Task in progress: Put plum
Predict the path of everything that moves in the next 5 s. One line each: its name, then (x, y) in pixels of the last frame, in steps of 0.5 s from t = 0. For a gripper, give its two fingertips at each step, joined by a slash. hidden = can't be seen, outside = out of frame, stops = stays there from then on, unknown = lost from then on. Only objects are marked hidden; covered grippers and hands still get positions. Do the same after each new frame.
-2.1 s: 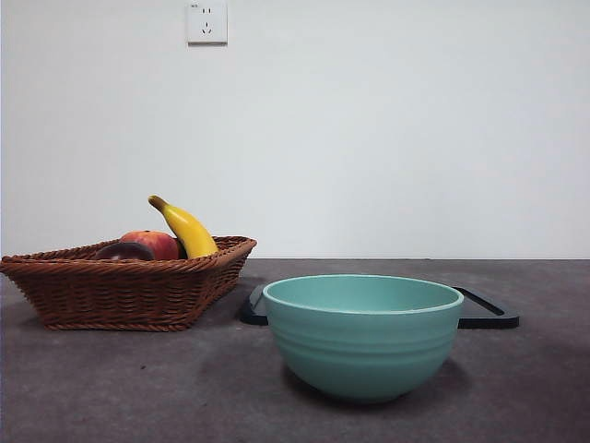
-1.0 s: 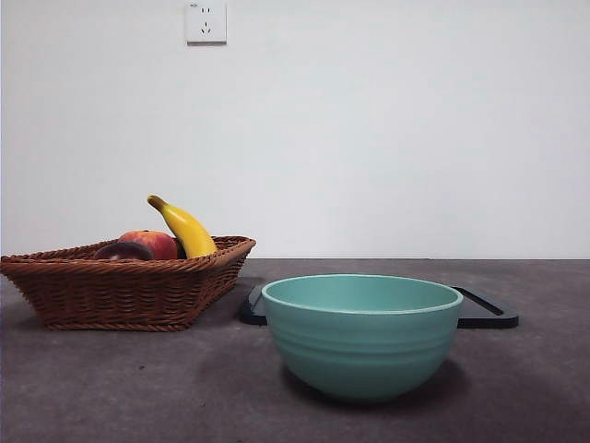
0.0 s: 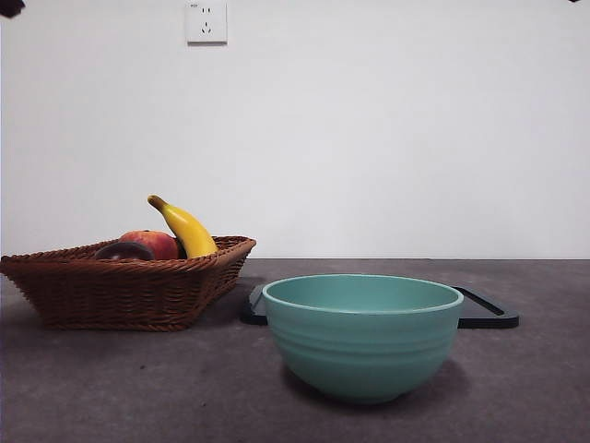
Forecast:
dark purple plum: (124, 270) (124, 270) (124, 270) (124, 270) (124, 270) (123, 270) (130, 234) (190, 137) (283, 166) (355, 287) (365, 319)
left gripper: (14, 16)/(22, 7) outside outside (66, 138)/(134, 113) (81, 205)/(148, 195) (95, 270)/(157, 270) (105, 243)/(159, 244) (168, 153)/(225, 153) (259, 184)/(322, 184) (326, 294)/(394, 311) (337, 324)/(400, 343)
right gripper: (572, 0)/(576, 1) outside (579, 31)/(588, 102) stops

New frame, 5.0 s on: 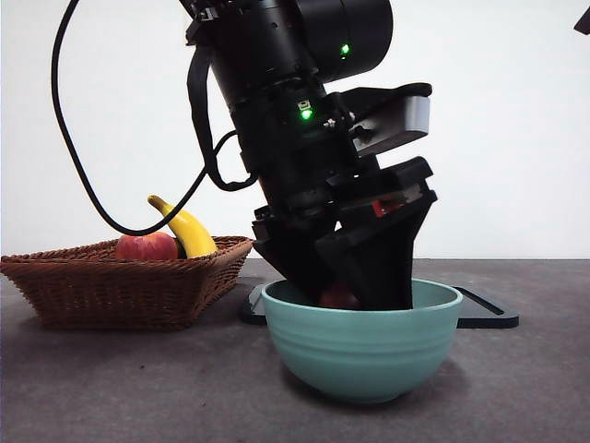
dark purple plum: (365, 320) (368, 321) (368, 321) (368, 321) (368, 321) (368, 321) (368, 321) (366, 310) (357, 260) (359, 220) (363, 259)
teal bowl: (363, 336) (363, 336) (363, 336) (363, 336) (363, 336) (363, 336) (363, 336) (361, 325) (351, 275) (353, 229) (358, 266)
left gripper: (337, 325)/(400, 344) (352, 260)/(426, 264) (226, 72)/(284, 40) (110, 100)/(162, 34) (74, 142)/(116, 35) (76, 140)/(116, 32) (77, 139)/(118, 32) (82, 137)/(122, 31) stops
right gripper: (579, 31)/(588, 102) (579, 31)/(588, 102) (579, 31)/(588, 101) (575, 29)/(588, 100) (553, 42)/(579, 114) (482, 88)/(544, 154) (422, 248)/(479, 271) (406, 294)/(446, 305) (395, 249)/(410, 255) (391, 214)/(400, 218) (394, 253)/(401, 257)

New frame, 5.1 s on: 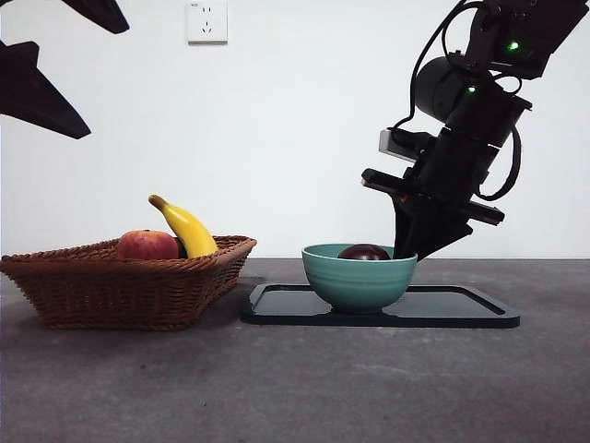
left gripper: (85, 136)/(124, 31) (84, 137)/(123, 31) (84, 137)/(123, 31) (84, 137)/(123, 31) (84, 137)/(123, 31) (116, 116)/(159, 21) (193, 80)/(245, 8) (278, 118)/(336, 76) (319, 211)/(380, 191) (331, 257)/(394, 248) (334, 270)/(393, 268)
right gripper: (395, 264)/(402, 268) (388, 238)/(416, 244) (444, 70)/(476, 84) outside outside outside outside outside outside outside outside

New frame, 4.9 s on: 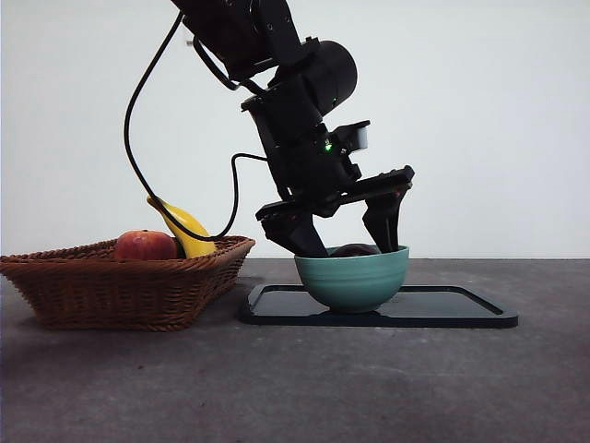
dark purple plum: (355, 269) (357, 269) (343, 150) (246, 63) (145, 23) (129, 154) (124, 223) (123, 255) (121, 267) stops
left gripper: (334, 270)/(395, 268) (337, 269)/(384, 265) (322, 149)/(368, 139) (224, 63)/(271, 57) (122, 23)/(173, 22) (107, 150)/(158, 147) (106, 217)/(153, 216) (107, 249)/(153, 248) (105, 260)/(153, 261) (99, 261)/(154, 263) (98, 231)/(152, 230)

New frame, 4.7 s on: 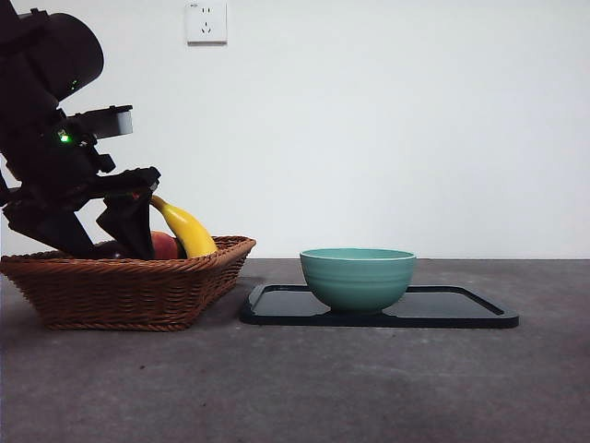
teal bowl: (358, 280) (358, 280) (358, 280) (358, 280) (358, 280) (358, 280) (358, 280) (358, 280) (358, 280) (356, 279) (366, 197)
left gripper: (98, 261)/(154, 263) (98, 211)/(151, 207) (105, 116)/(154, 89) (70, 67)/(121, 18) (44, 61)/(94, 0) (39, 63)/(88, 0) stops
right gripper: outside outside outside outside outside outside (568, 24)/(588, 60) (461, 92)/(492, 114) (391, 193)/(427, 203) (390, 256)/(409, 260) (406, 186)/(415, 190)

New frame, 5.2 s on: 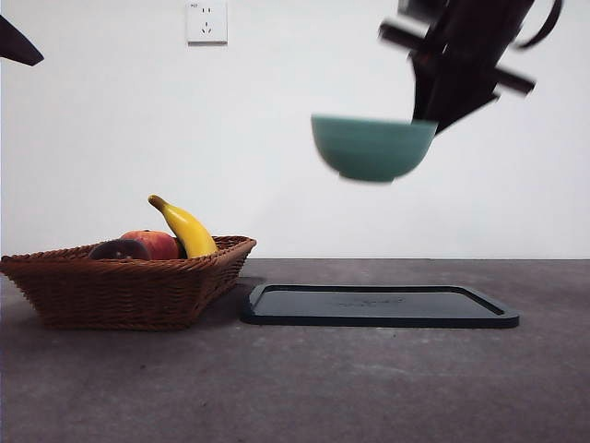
teal bowl: (372, 148) (412, 82) (389, 243) (385, 333) stops
left gripper: (39, 63)/(88, 0) (39, 63)/(88, 0) (39, 63)/(87, 0) (38, 64)/(86, 0) (37, 64)/(86, 0) (37, 64)/(86, 0) (38, 60)/(81, 0) (43, 46)/(65, 1) (49, 26)/(57, 15) stops
right gripper: (413, 138)/(422, 142) (460, 67)/(472, 74) (433, 214)/(445, 220) (425, 308)/(445, 313) (415, 249)/(456, 259) (429, 79)/(470, 104) outside outside outside outside outside

